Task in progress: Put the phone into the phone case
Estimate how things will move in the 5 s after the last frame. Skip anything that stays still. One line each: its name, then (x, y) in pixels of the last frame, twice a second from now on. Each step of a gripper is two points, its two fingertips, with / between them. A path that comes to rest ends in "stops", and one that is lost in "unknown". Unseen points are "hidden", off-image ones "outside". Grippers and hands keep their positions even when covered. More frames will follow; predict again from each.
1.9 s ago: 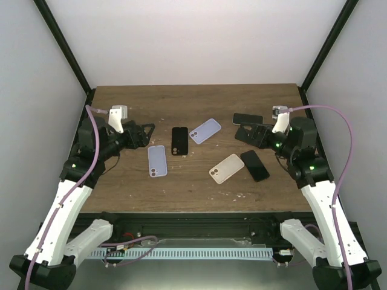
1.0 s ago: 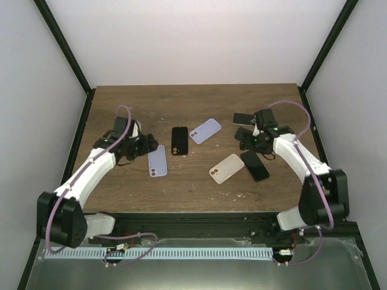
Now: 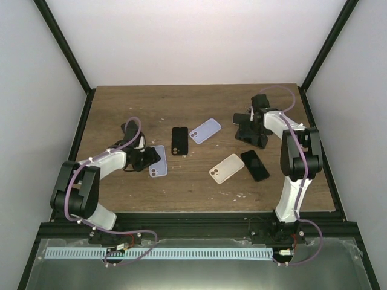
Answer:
lavender phone case: (157, 161) (163, 161) (164, 161) (164, 161) (164, 161) (167, 161) (176, 163) stops
black phone: (251, 138) (251, 138) (246, 142) (243, 144) (243, 144) (242, 144) (238, 143) (214, 140) (173, 151) (170, 156) (172, 161)
beige phone case: (227, 169) (227, 169) (222, 172) (220, 174) (220, 175) (219, 175) (216, 178) stops
robot's left gripper: (149, 164)/(160, 158) (155, 165)/(165, 159) (155, 162)/(165, 156) (150, 159)/(159, 152) (150, 162)/(160, 155) (157, 159)/(165, 154) (169, 169)/(176, 164) (149, 156)/(159, 145) (132, 157)/(145, 145) stops
robot's right gripper: (242, 132)/(262, 131) (244, 130)/(263, 131) (239, 139)/(256, 139) (234, 144)/(252, 141) (233, 148)/(251, 142) (233, 145)/(249, 140) (231, 144)/(246, 141) (206, 139)/(222, 136) (165, 149)/(180, 144) (161, 155)/(175, 151) (164, 163)/(178, 157)

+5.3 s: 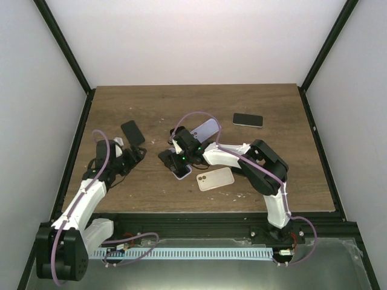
lavender phone case: (176, 163) (176, 163) (176, 163) (175, 164) (169, 168) (168, 169) (166, 167) (168, 168) stops
black phone: (174, 163) (174, 163) (174, 163) (173, 164) (166, 168) (165, 169) (166, 167) (167, 168) stops
robot's left gripper: (135, 160)/(146, 150) (140, 162)/(149, 153) (151, 166)/(157, 159) (153, 164)/(158, 159) (154, 167)/(159, 162) (155, 161)/(158, 159) (158, 157)/(160, 156) (159, 160)/(164, 157) (159, 165)/(164, 163) stops
robot's right gripper: (165, 165)/(179, 158) (164, 164)/(182, 156) (178, 160)/(190, 156) (177, 164)/(185, 162) (170, 173)/(176, 171) (170, 167)/(176, 166) (171, 166)/(175, 165) stops

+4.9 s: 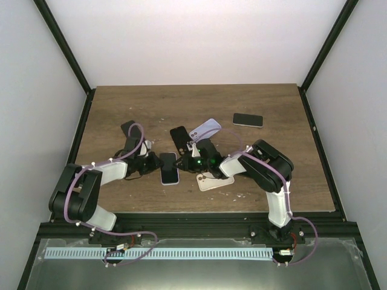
black phone: (169, 169) (169, 170) (169, 171) (167, 170) (165, 170) (162, 170) (161, 169) (161, 169) (161, 170) (164, 169) (169, 163)
robot's left gripper: (162, 164)/(164, 163) (161, 167)/(163, 165) (160, 172)/(164, 170) (158, 171)/(160, 170) (157, 173)/(160, 170) (157, 173)/(160, 171) (156, 173)/(160, 170) (157, 173)/(159, 171) (156, 174)/(161, 170) (156, 176)/(160, 172) (153, 151)/(161, 145)
robot's right gripper: (173, 164)/(177, 166) (173, 165)/(177, 167) (173, 171)/(179, 172) (169, 167)/(175, 169) (168, 167)/(173, 169) (167, 166)/(171, 169) (166, 164)/(169, 167) (167, 165)/(170, 168) (164, 167)/(167, 169) (165, 172)/(166, 173) (174, 163)/(175, 164)

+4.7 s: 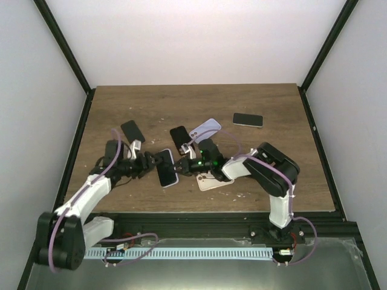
lavender phone case: (166, 168) (171, 160) (171, 159) (171, 160) (171, 161) (172, 162) (170, 155) (169, 149) (167, 143) (169, 148) (170, 153)
black phone: (166, 168) (171, 160) (171, 159) (171, 160) (171, 161) (172, 162) (170, 155) (169, 149) (167, 143) (169, 148) (170, 153)
robot's left gripper: (154, 166)/(162, 160) (155, 151)/(161, 147) (161, 150)/(161, 149) (160, 149)/(160, 149) (160, 149)/(160, 147) (160, 147)/(160, 147) (161, 149)/(161, 146) (162, 156)/(163, 154) (162, 156)/(163, 154) (160, 144)/(162, 143) (160, 145)/(162, 144)
robot's right gripper: (170, 169)/(171, 169) (177, 162)/(177, 162) (178, 161)/(177, 161) (179, 162)/(178, 162) (178, 162)/(177, 162) (178, 163)/(177, 163) (177, 155)/(176, 155) (174, 145)/(173, 146) (173, 145)/(173, 146) (175, 151)/(175, 151) (175, 154)/(175, 155)

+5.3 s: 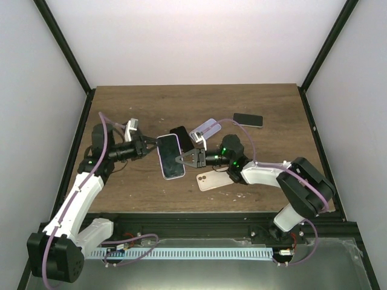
lavender phone case: (171, 156) (170, 157) (171, 148) (173, 139) (173, 138) (171, 142) (169, 146) (169, 146) (168, 152) (165, 162) (163, 167)
black phone: (171, 156) (170, 157) (171, 148) (173, 139) (173, 138) (171, 142) (169, 146) (169, 146) (168, 152) (165, 162) (163, 167)
robot's left gripper: (159, 144)/(161, 142) (159, 142)/(160, 141) (158, 151)/(162, 147) (161, 158)/(163, 153) (163, 154)/(163, 154) (161, 153)/(163, 149) (162, 150)/(163, 149) (162, 148)/(162, 148) (162, 153)/(163, 153) (160, 165)/(161, 164) (153, 169)/(161, 163)
robot's right gripper: (176, 160)/(176, 160) (176, 161)/(176, 161) (176, 151)/(176, 151) (178, 140)/(178, 141) (178, 141)/(178, 142) (175, 147)/(175, 148) (175, 154)/(176, 155) (177, 158)/(177, 158) (182, 161)/(186, 165) (190, 151)/(203, 155) (204, 145)/(220, 149)

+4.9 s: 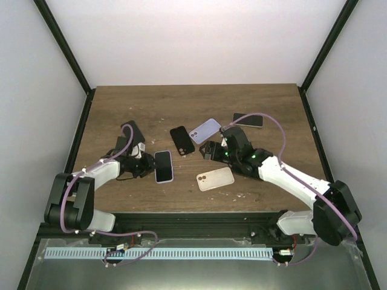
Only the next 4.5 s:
black phone: (249, 169) (249, 169) (249, 169) (249, 169) (249, 169) (249, 169) (248, 165) (245, 157) (244, 150) (248, 154)
robot's left gripper: (155, 169)/(161, 164) (149, 159)/(162, 152) (161, 162)/(172, 159) (164, 163)/(174, 161) (164, 164)/(174, 161) (164, 164)/(174, 161) (165, 164)/(175, 161) (174, 166)/(183, 164) (187, 166)/(197, 168) (204, 168)/(212, 172)
robot's right gripper: (200, 148)/(217, 152) (220, 148)/(237, 157) (230, 153)/(249, 156) (230, 159)/(247, 151) (240, 175)/(255, 162) (243, 177)/(257, 162) (242, 173)/(254, 160) (236, 160)/(248, 153) (233, 146)/(247, 143) (238, 154)/(255, 149)

